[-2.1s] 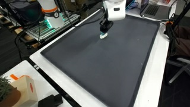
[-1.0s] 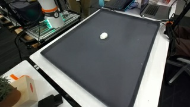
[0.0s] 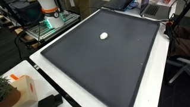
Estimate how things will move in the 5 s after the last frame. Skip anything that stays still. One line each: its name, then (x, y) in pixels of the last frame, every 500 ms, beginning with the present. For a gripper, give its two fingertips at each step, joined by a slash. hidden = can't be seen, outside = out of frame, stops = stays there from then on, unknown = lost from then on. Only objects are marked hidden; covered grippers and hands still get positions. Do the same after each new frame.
gripper: outside outside outside outside (93, 8)/(99, 2) (100, 20)/(106, 14) (101, 30)/(107, 23) (101, 29)/(107, 23) (104, 28)/(109, 22) (104, 32)/(108, 26) (104, 34)/(107, 28)

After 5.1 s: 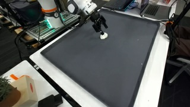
gripper: (104, 34)/(107, 28) (105, 32)/(109, 26) (103, 32)/(107, 25) (101, 28)/(106, 22) (101, 28)/(107, 22) (101, 26)/(107, 21) (104, 24)/(109, 18) (104, 23)/(109, 18) (105, 25)/(111, 20) (108, 26)/(114, 21) (108, 27)/(114, 22)

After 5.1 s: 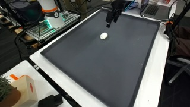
gripper: (108, 27)/(114, 23) (108, 29)/(114, 24) (109, 31)/(116, 25) (105, 31)/(114, 26) (106, 35)/(115, 30) (106, 36)/(115, 32) (106, 36)/(115, 31) (104, 37)/(113, 33) (105, 37)/(114, 33) (107, 35)/(114, 31) (109, 34)/(113, 30)

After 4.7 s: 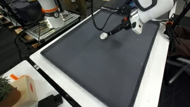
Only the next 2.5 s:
gripper: (108, 35)/(113, 31) (109, 34)/(112, 28) (110, 33)/(111, 28) (112, 32)/(110, 26) (113, 30)/(108, 25) (109, 27)/(103, 23)

